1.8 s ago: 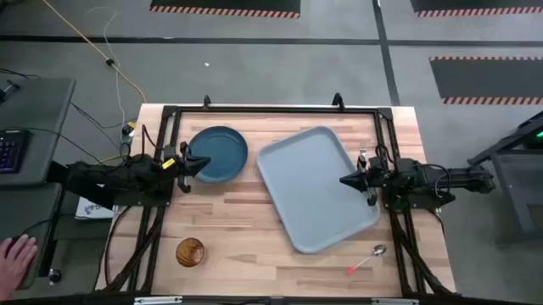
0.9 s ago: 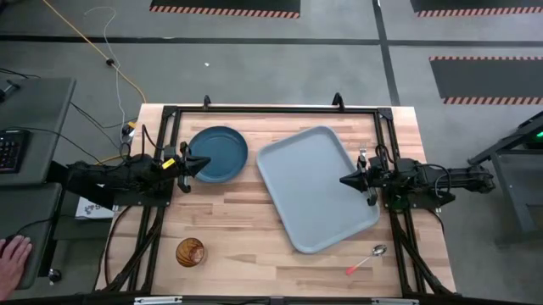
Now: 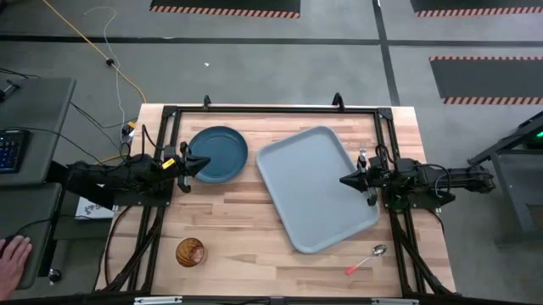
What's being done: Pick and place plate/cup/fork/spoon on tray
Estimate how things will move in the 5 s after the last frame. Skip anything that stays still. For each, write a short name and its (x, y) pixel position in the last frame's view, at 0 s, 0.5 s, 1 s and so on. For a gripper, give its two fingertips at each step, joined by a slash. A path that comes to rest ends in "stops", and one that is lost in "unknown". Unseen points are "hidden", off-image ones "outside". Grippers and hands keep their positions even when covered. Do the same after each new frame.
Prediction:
black computer mouse: (8, 255) (8, 254) (8, 254) (9, 255) (14, 255) (18, 254) stops

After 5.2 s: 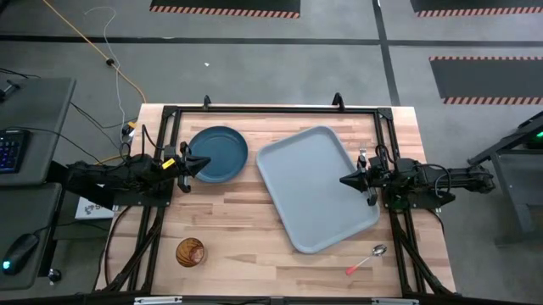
dark blue plate: (218, 154) (218, 154) (218, 154) (218, 154) (218, 154) (218, 154) (218, 154) (218, 154) (225, 152) (261, 141) (305, 153)
robot's left gripper: (210, 160)/(210, 160) (210, 160)/(210, 160) (210, 160)/(210, 160) (210, 160)/(210, 160) (209, 159)/(209, 159) (207, 140)/(207, 140) (224, 165)/(229, 169) (230, 173)/(238, 180) (234, 176)/(234, 177) (265, 154)/(265, 154) (303, 183)/(303, 183)
robot's right gripper: (340, 181)/(340, 181) (340, 180)/(340, 180) (370, 136)/(370, 136) (333, 141)/(333, 141) (320, 162)/(320, 162) (321, 158)/(321, 158) (322, 155)/(322, 155) (323, 153)/(323, 153) (323, 152)/(323, 152) (326, 143)/(326, 143) (338, 131)/(339, 131)

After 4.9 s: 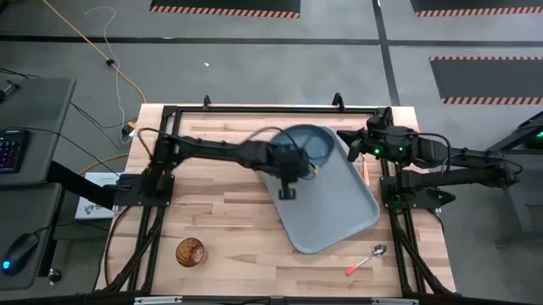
dark blue plate: (303, 150) (314, 166) (319, 178) (318, 182) stops
fork with peach handle: (365, 167) (365, 167) (365, 167) (365, 167) (365, 167) (365, 167) (365, 167) (365, 167) (360, 155) (333, 129) (299, 124)
robot's left gripper: (298, 177)/(298, 177) (305, 194)/(305, 194) (313, 207)/(313, 207) (311, 208)/(310, 213) (298, 184)/(299, 193) (290, 141)/(292, 150) (265, 132)/(266, 138) (265, 131)/(266, 137) (265, 131)/(266, 137) (268, 130)/(270, 137) (289, 145)/(293, 152)
robot's right gripper: (338, 132)/(338, 132) (338, 131)/(338, 131) (339, 131)/(339, 131) (340, 131)/(340, 131) (340, 129)/(340, 129) (348, 153)/(357, 152) (361, 163)/(373, 162) (360, 165)/(369, 165) (365, 158)/(366, 158) (322, 127)/(323, 127) (297, 126)/(298, 126)

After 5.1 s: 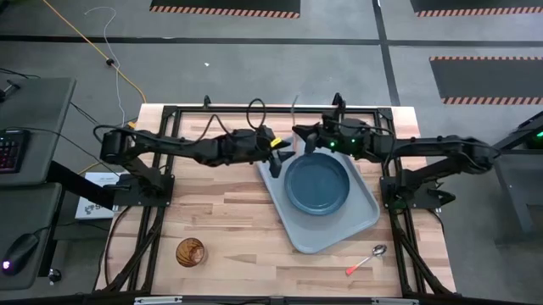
fork with peach handle: (294, 125) (289, 131) (287, 131) (286, 129) (270, 158) (272, 167) (276, 171) (281, 173) (282, 173) (312, 180) (327, 207)
robot's left gripper: (291, 145)/(295, 152) (297, 157)/(299, 164) (297, 150)/(297, 153) (296, 151)/(296, 154) (263, 184)/(261, 185) (258, 193)/(257, 193) (262, 197)/(261, 197) (269, 196)/(269, 196) (272, 194)/(271, 194) (277, 160)/(274, 159) (284, 122)/(280, 125)
robot's right gripper: (294, 128)/(294, 128) (287, 136)/(287, 135) (288, 131)/(288, 131) (290, 134)/(290, 132) (310, 137)/(310, 129) (306, 162)/(303, 152) (305, 159)/(303, 147) (304, 163)/(302, 153) (303, 158)/(303, 157) (332, 164)/(332, 164) (360, 211)/(360, 211)

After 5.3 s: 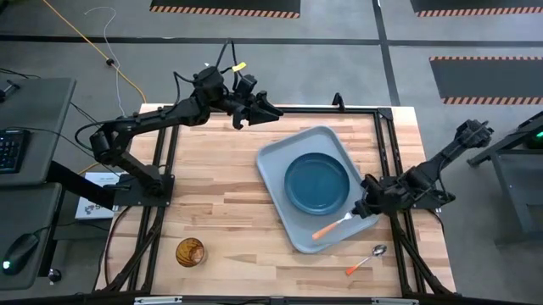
robot's right gripper: (353, 212)/(353, 212) (353, 208)/(353, 208) (354, 208)/(355, 207) (353, 204)/(358, 203) (356, 201)/(358, 199) (351, 194)/(351, 194) (345, 195)/(345, 195) (360, 205)/(360, 205) (377, 234)/(382, 231) (377, 248)/(385, 243) (381, 251)/(387, 246)

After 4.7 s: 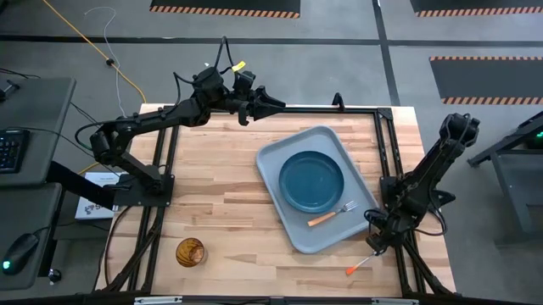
spoon with red-tipped handle: (367, 259) (367, 259) (352, 260) (342, 242) (340, 226) (341, 221) stops
robot's left gripper: (285, 105)/(282, 109) (285, 105)/(282, 109) (285, 105)/(282, 109) (285, 105)/(282, 108) (285, 103)/(283, 107) (285, 103)/(283, 107) (285, 103)/(283, 107) (285, 103)/(283, 107) (278, 110)/(274, 112) (258, 138)/(259, 143) (252, 153)/(253, 159)
robot's right gripper: (378, 250)/(386, 244) (382, 250)/(386, 247) (379, 255)/(379, 255) (361, 228)/(361, 228) (362, 215)/(362, 215) (360, 213)/(360, 213) (361, 213)/(361, 213) (363, 217)/(367, 213) (337, 176)/(340, 174) (316, 163)/(318, 160) (303, 158)/(305, 154)

